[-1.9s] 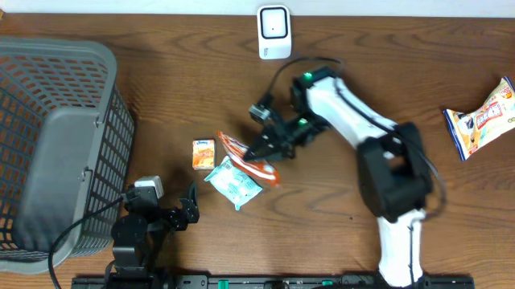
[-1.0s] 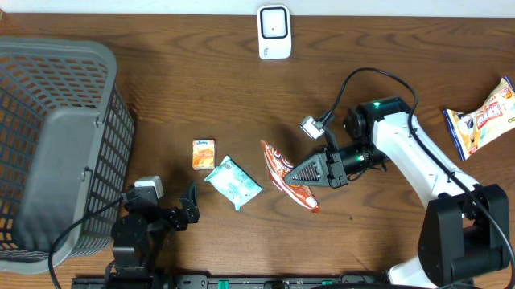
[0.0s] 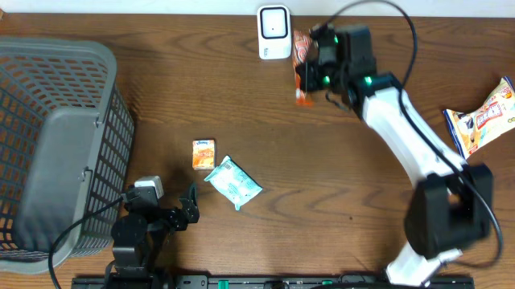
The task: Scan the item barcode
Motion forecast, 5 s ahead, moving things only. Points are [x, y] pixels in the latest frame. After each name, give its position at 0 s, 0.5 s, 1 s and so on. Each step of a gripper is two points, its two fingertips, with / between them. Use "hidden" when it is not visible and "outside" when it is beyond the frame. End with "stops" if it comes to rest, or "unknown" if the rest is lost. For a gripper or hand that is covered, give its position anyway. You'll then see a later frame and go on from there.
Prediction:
red snack bar: [303, 67] [282, 48] [331, 54] [380, 60] [424, 75] [463, 96] stops
robot's right gripper: [296, 64]/[296, 64] [277, 46]/[277, 46] [274, 60]/[274, 60] [362, 54]/[362, 54] [461, 78]/[461, 78] [457, 61]/[492, 81] [348, 63]/[382, 83] [295, 82]/[333, 91] [278, 148]/[313, 160] [235, 186]/[262, 201] [229, 185]/[249, 201]

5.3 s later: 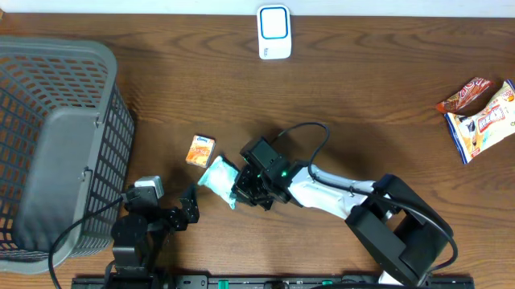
light teal wipes packet: [224, 182] [257, 165] [249, 168] [249, 168] [249, 168] [252, 169] [270, 168] [288, 167] [291, 172] [286, 172] [293, 181]
robot's right gripper: [235, 197]/[236, 197] [271, 175]/[271, 175] [278, 174]/[296, 165] [257, 165]/[275, 161] [251, 165]/[266, 163] [267, 165]/[267, 165] [292, 148]/[292, 148] [316, 158]/[316, 158] [308, 166]/[308, 166] [304, 165]/[304, 165] [311, 176]/[311, 176]

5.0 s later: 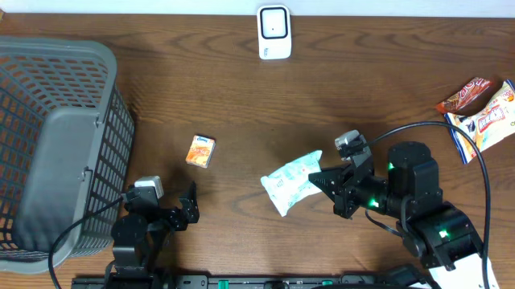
light teal wipes packet: [293, 181] [295, 181] [296, 180] [297, 177] [298, 174] [295, 162] [293, 147] [297, 141] [296, 134] [299, 109] [305, 74]
robot's right gripper: [311, 176]/[311, 176] [314, 175]/[314, 175] [314, 175]/[314, 175] [312, 174]/[312, 174] [317, 169]/[317, 169] [312, 161]/[312, 161] [311, 141]/[311, 141] [313, 137]/[313, 137] [312, 129]/[312, 129] [311, 123]/[311, 123] [319, 74]/[319, 74]

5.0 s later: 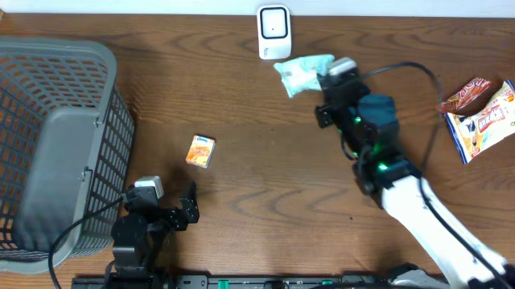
light teal wipes packet: [305, 74] [289, 56] [280, 22] [279, 17] [278, 22] [299, 34] [325, 48] [325, 48] [325, 48] [326, 47] [399, 50]
robot's right gripper: [319, 74]/[319, 74] [292, 54]/[292, 54] [281, 7]/[281, 7] [279, 14]/[279, 14] [272, 35]/[272, 35] [303, 17]/[303, 17] outside [363, 30]/[394, 33] [325, 39]/[350, 49] [334, 50]/[335, 50] [373, 64]/[373, 64]

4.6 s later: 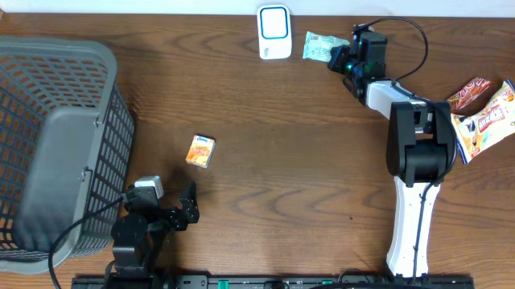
light teal wipes packet: [326, 47] [417, 51] [456, 61] [460, 76] hidden hidden [463, 83] stops
robot's right gripper: [334, 50]/[334, 50] [411, 62]/[411, 62] [493, 70]/[493, 70] [484, 71]/outside [396, 44]/[422, 70] [270, 113]/[305, 124] [234, 135]/[272, 139] [238, 131]/[274, 142] [216, 141]/[244, 153] [199, 153]/[220, 161] [204, 159]/[204, 159]

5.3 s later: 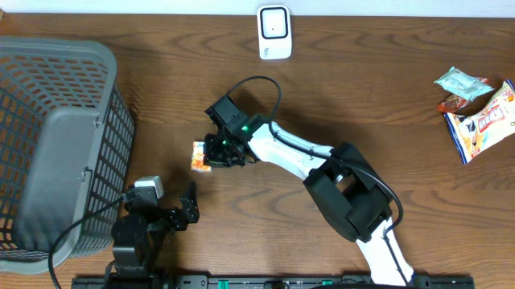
small orange tissue pack: [203, 157] [227, 164] [247, 165] [252, 172] [253, 172] [254, 173] [256, 174] [258, 174] [261, 174] [275, 145] [289, 118]
robot's right gripper: [208, 164]/[208, 164] [236, 170]/[236, 170] [255, 168]/[255, 168] [259, 176]/[259, 176] [260, 175]/[260, 175] [260, 175]/[260, 175] [261, 177]/[261, 177] [261, 177]/[261, 177] [265, 176]/[265, 176] [284, 157]/[284, 157] [302, 123]/[302, 123]

